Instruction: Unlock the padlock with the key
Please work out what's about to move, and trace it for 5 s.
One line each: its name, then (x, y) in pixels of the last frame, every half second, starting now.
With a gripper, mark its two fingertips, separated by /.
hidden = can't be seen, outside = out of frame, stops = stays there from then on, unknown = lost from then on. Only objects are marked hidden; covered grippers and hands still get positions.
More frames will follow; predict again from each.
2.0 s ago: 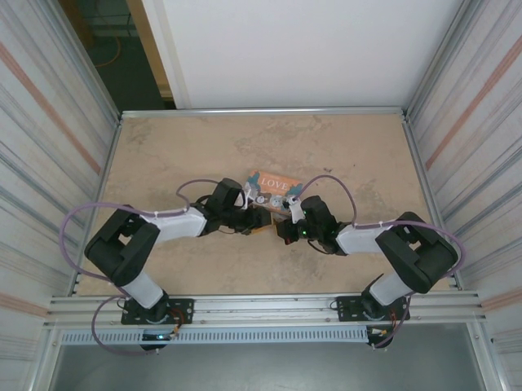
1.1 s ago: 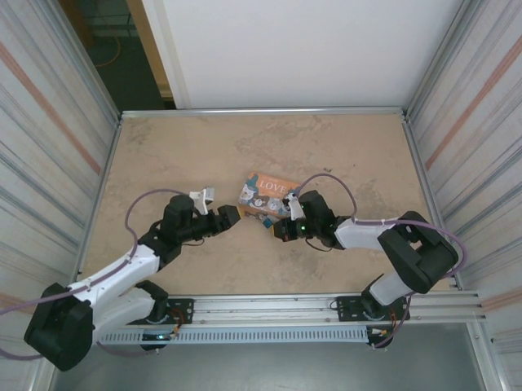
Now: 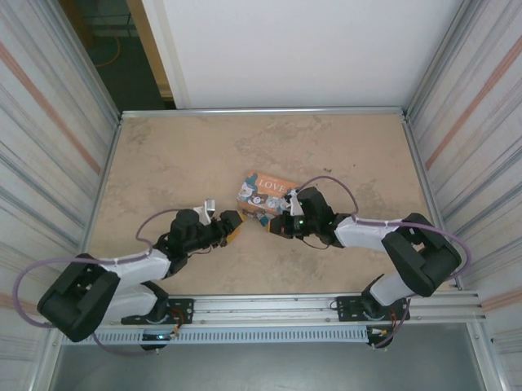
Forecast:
orange LOVE tin box: (268, 196) (267, 197) (265, 198) (265, 198) (266, 197) (265, 199) (262, 205) stops
robot's left gripper: (240, 229)/(246, 219) (247, 228)/(251, 219) (255, 227)/(259, 218) (264, 227)/(266, 221) (265, 224)/(265, 222) (263, 223)/(263, 221) (257, 223)/(258, 221) stops
robot's right gripper: (267, 228)/(267, 228) (264, 228)/(264, 228) (264, 229)/(264, 229) (263, 230)/(263, 230) (262, 229)/(263, 229) (265, 224)/(271, 226) (280, 214)/(291, 210) (281, 218)/(300, 200) (275, 233)/(290, 207) (268, 238)/(277, 217) (262, 236)/(265, 224)

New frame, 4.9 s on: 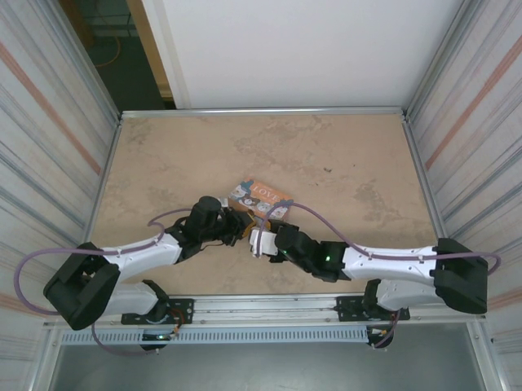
orange LOVE tin box: (261, 205) (261, 205) (261, 205) (261, 205) (260, 204) (262, 204) (264, 206) (267, 208) (270, 209) (274, 210) (278, 210)
robot's left gripper: (254, 224)/(255, 222) (254, 224)/(256, 222) (254, 225)/(256, 222) (255, 225)/(256, 223) (254, 224)/(256, 222) (256, 224)/(257, 222) (263, 230)/(264, 228) (268, 237)/(269, 235) (253, 237)/(261, 229) (232, 215)/(243, 209) (224, 213)/(237, 208)
robot's right gripper: (262, 237)/(266, 224) (258, 233)/(260, 227) (256, 230)/(258, 225) (256, 228)/(256, 226) (256, 226)/(256, 226) (257, 227)/(257, 227) (264, 233)/(264, 233) (269, 241)/(269, 241) (274, 240)/(274, 240) (285, 237)/(285, 237) (289, 239)/(290, 239)

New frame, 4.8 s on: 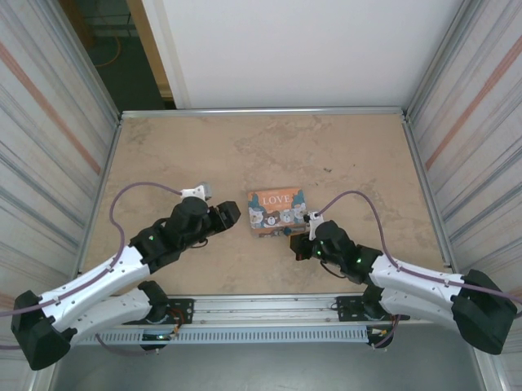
orange LOVE tin box: (277, 212) (278, 207) (281, 203) stops
robot's left gripper: (226, 213)/(238, 208) (222, 213)/(236, 208) (221, 213)/(235, 208) (219, 214)/(236, 208) (228, 212)/(245, 206) (248, 208)/(264, 202) (254, 207)/(265, 200) (259, 208)/(265, 204) (258, 213)/(265, 208) stops
robot's right gripper: (289, 237)/(289, 237) (289, 238)/(289, 238) (292, 239)/(295, 240) (290, 237)/(304, 238) (290, 226)/(313, 228) (297, 217)/(318, 222) (295, 222)/(314, 226) (287, 226)/(306, 225) (279, 234)/(297, 229) (278, 234)/(296, 227) (276, 233)/(290, 226)

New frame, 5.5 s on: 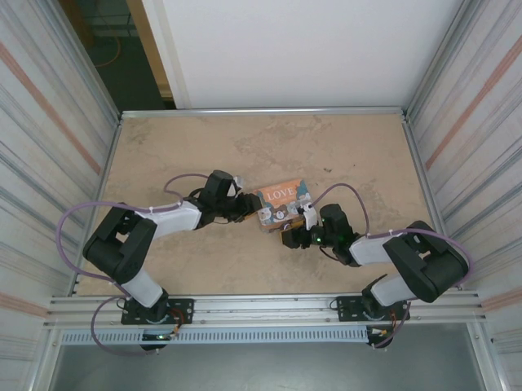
orange LOVE tin box: (282, 204) (282, 206) (282, 207) (279, 204) (278, 203) (277, 202) (276, 201) (275, 199) (274, 197) (270, 190) (268, 187)
small blue padlock: hidden (285, 235) (284, 236) (284, 234) (284, 231) (285, 228) (287, 223) (290, 217) (294, 215) (301, 223) (299, 239)
small metal key: hidden (281, 241) (280, 242) (279, 239) (278, 237) (279, 234) (281, 228) (284, 222) (288, 220) (296, 229) (295, 246)
robot's left gripper: (256, 212)/(263, 208) (256, 212)/(263, 208) (255, 211)/(261, 207) (251, 214)/(258, 210) (251, 215)/(258, 211) (252, 215)/(258, 211) (252, 215)/(258, 211) (252, 215)/(258, 211) (248, 213)/(254, 209) (240, 197)/(247, 192) (228, 192)/(241, 184)
robot's right gripper: (279, 233)/(288, 227) (283, 234)/(288, 230) (284, 231)/(285, 231) (285, 228)/(286, 228) (286, 225)/(286, 225) (286, 223)/(286, 223) (288, 219)/(288, 219) (294, 209)/(294, 209) (301, 208)/(301, 208) (304, 221)/(304, 221) (300, 234)/(300, 234)

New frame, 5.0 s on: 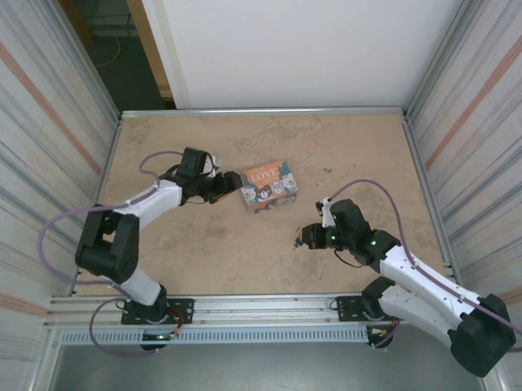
small blue padlock: (299, 240) (289, 244) (274, 252) (266, 257) (263, 259) stops
small metal key: (295, 247) (287, 251) (273, 259) (267, 265) stops
robot's left gripper: (229, 193)/(242, 186) (189, 181)/(209, 177) (159, 199)/(188, 200) (151, 207)/(181, 207) (150, 207)/(180, 207) (150, 207)/(181, 207) (150, 207)/(181, 207) (149, 207)/(180, 207) stops
robot's right gripper: (301, 233)/(301, 233) (289, 237)/(289, 237) (272, 246)/(272, 246) (262, 250)/(262, 250) (260, 255)/(260, 255) (259, 255)/(260, 254) (259, 252)/(263, 251) (267, 239)/(274, 236) (294, 218)/(307, 214) (319, 210)/(345, 207) (332, 208)/(360, 210)

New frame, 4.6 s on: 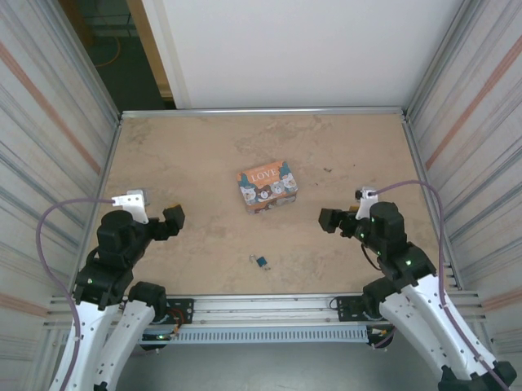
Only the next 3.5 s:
robot's left gripper: (148, 207)/(178, 205) (147, 205)/(178, 202) (133, 190)/(167, 186) (140, 191)/(172, 188) (152, 191)/(181, 190) (158, 186)/(187, 187) (162, 185)/(189, 187) (160, 181)/(187, 183)
robot's right gripper: (323, 209)/(349, 208) (336, 207)/(364, 209) (351, 200)/(384, 200) (361, 203)/(392, 208) (354, 198)/(382, 202) (346, 186)/(373, 188) (348, 183)/(375, 185) (348, 175)/(374, 177)

